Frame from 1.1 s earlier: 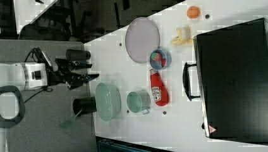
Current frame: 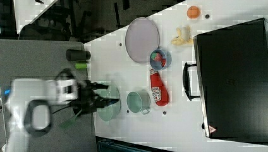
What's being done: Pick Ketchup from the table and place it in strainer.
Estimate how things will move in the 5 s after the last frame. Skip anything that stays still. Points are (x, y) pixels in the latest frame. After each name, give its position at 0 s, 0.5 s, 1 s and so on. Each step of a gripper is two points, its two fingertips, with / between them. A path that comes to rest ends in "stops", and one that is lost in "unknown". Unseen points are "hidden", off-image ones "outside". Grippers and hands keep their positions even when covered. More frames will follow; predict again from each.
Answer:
red ketchup bottle: (159, 89) (159, 89) (159, 89) (159, 90) (157, 88) (151, 85) (127, 91) (111, 95) (103, 98) (94, 100) (94, 102)
black robot gripper: (119, 100)/(108, 87) (136, 90)/(129, 85) (151, 86)/(145, 85) (162, 89)/(156, 88) (165, 91)/(160, 89) (160, 89)/(155, 88) (136, 96)/(130, 94) (121, 100)/(114, 98) (111, 102)/(106, 101) (102, 105)/(97, 103) (99, 105)/(94, 103)

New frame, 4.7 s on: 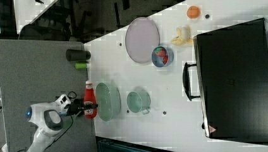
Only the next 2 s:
red ketchup bottle: (90, 102) (98, 103) (106, 104) stops
black robot gripper: (98, 106)/(93, 104) (101, 105)/(94, 102) (104, 105)/(96, 101) (90, 100)/(81, 94) (80, 97)/(70, 90)

